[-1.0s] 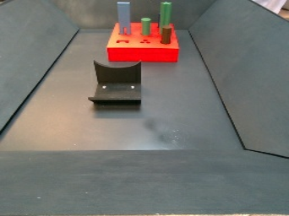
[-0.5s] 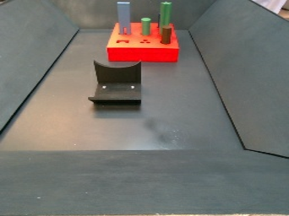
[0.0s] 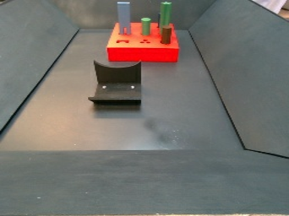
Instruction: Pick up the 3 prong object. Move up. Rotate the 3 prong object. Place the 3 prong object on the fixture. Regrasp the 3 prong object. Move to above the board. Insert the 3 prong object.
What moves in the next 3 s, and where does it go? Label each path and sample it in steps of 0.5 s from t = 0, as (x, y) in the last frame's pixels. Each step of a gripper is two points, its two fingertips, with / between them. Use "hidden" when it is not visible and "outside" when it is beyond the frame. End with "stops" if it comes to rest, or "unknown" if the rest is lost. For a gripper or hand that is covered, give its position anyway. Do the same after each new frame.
green three-prong peg: hidden (148, 0) (148, 10) (146, 13) (145, 18) (145, 22) (145, 25)
gripper: outside outside outside (140, 0)/outside (139, 5)/(145, 2) (139, 8)/(145, 5) (137, 19)/(142, 16)

